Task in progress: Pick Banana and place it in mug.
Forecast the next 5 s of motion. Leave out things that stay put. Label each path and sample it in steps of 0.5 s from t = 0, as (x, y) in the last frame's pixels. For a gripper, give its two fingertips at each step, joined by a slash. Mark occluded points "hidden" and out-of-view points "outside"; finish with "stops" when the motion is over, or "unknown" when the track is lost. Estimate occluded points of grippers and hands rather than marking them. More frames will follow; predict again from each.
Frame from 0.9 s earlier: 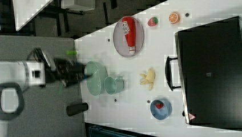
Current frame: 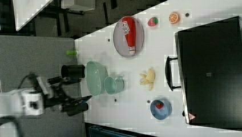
plush peeled banana: (149, 78) (149, 78) (149, 78) (149, 78) (147, 78) (128, 76) (105, 75) (95, 81) (94, 93) (103, 93) (110, 92)
robot gripper: (92, 96)/(81, 80) (133, 95)/(122, 84) (147, 90)/(138, 82) (152, 84)/(145, 78) (150, 81)/(146, 78) (131, 79)/(127, 77) (109, 78)/(105, 76) (99, 85)/(95, 83) (97, 97)/(95, 95) (106, 97)/(103, 95) (111, 96)/(107, 93)

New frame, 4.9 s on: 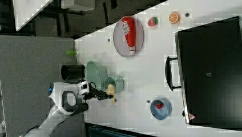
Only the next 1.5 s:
plush peeled banana: (110, 93) (111, 91) (111, 89) (112, 87)
robot gripper: (113, 97)/(110, 95) (103, 94)/(97, 88) (93, 91)/(84, 80) (84, 89)/(71, 73)

